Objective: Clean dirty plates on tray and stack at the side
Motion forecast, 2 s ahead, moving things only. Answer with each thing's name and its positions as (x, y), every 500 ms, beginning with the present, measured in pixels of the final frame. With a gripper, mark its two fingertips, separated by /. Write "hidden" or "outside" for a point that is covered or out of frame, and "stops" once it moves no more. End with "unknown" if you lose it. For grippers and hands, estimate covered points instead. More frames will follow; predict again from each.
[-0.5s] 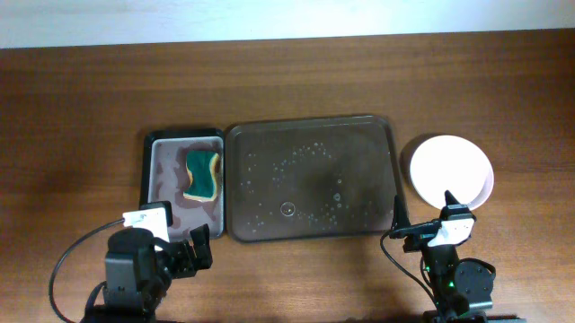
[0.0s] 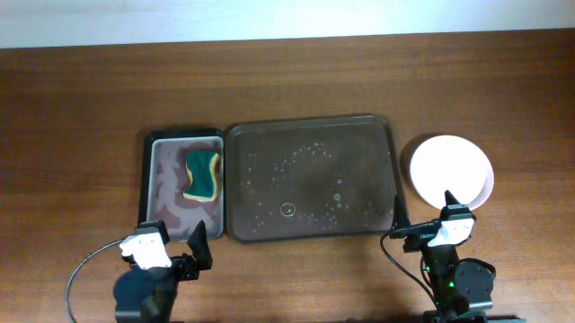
robot's left gripper: (157, 231)/(202, 224) (152, 200)/(200, 201) (154, 203)/(203, 206) stops

